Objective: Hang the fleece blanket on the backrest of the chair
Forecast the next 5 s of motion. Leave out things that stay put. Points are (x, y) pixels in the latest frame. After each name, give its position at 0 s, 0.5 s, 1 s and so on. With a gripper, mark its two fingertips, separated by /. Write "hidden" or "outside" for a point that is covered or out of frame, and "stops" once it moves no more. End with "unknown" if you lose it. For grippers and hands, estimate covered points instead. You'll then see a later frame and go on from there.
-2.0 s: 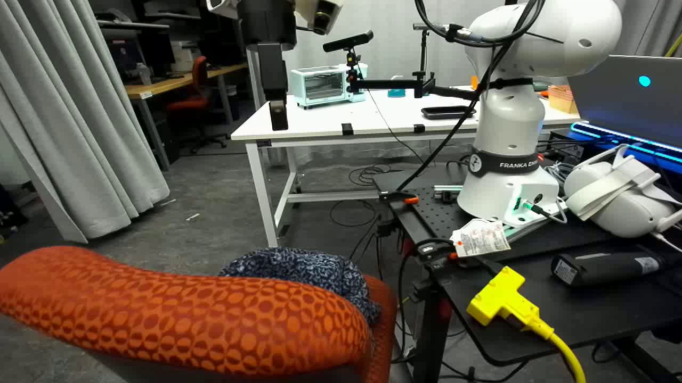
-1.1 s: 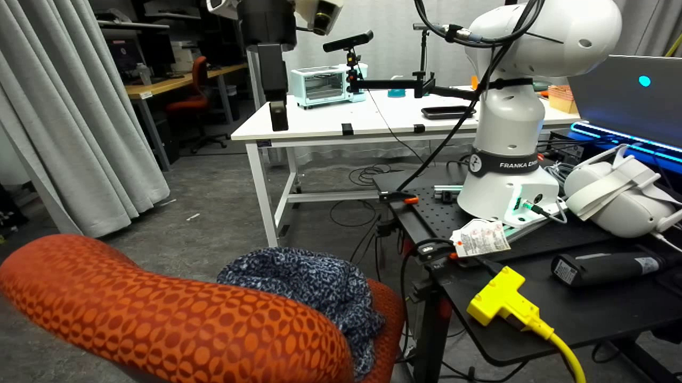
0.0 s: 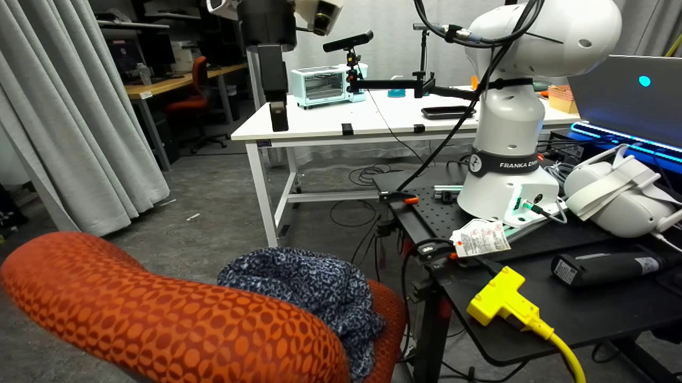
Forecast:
gripper: (282, 129)/(281, 132) (275, 144)/(270, 152) (269, 173)/(261, 188) (267, 181)/(259, 197) (267, 182)/(260, 197) (268, 193)/(259, 209) (260, 229)/(249, 248) (260, 264)/(248, 286) (264, 287)/(252, 308) (257, 292)/(251, 300) (266, 286)/(265, 287)

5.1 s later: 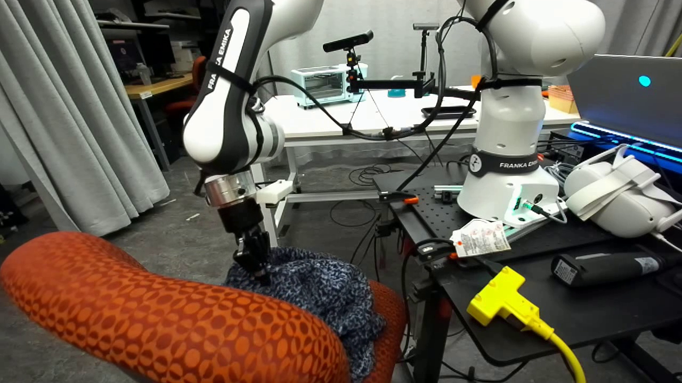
blue patterned fleece blanket: (306, 303) (295, 295) (246, 251) (184, 216) (141, 208) (142, 230) (149, 262) (156, 281) (163, 285) (160, 283) (156, 280)
gripper: (269, 281)/(268, 283) (258, 254)/(257, 255) (208, 185)/(207, 186) (91, 104)/(88, 106) outside outside outside outside outside outside outside

